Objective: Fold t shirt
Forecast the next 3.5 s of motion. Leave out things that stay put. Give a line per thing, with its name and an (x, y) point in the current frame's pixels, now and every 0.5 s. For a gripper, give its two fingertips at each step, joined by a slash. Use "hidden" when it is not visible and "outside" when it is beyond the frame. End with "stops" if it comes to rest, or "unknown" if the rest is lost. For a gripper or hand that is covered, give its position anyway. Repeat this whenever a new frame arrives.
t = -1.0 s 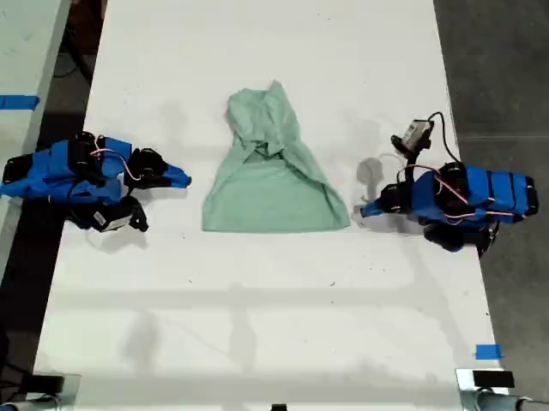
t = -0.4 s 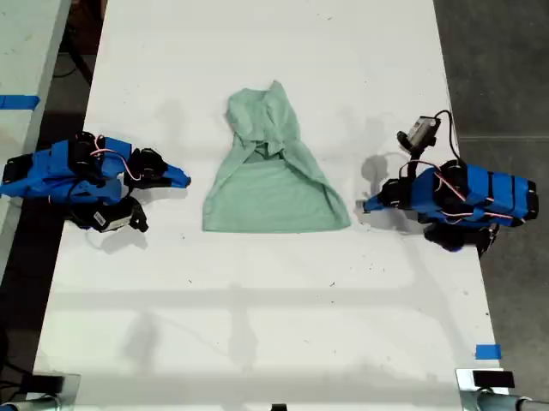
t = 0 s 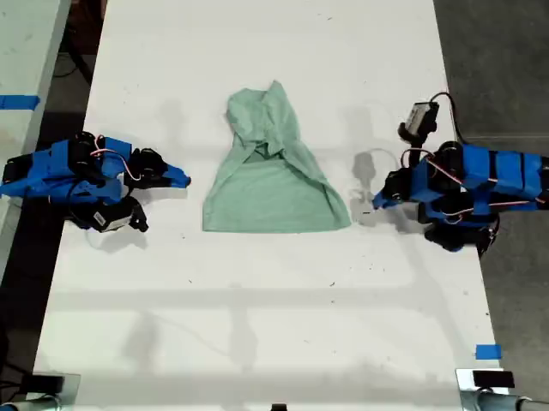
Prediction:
robot's right gripper: (385, 204)/(382, 204) (366, 210)/(340, 212) (357, 211)/(342, 212) (351, 209)/(333, 210) (343, 213)/(341, 213) (293, 213)/(291, 214) (301, 214)/(275, 225) (362, 211)/(340, 211)

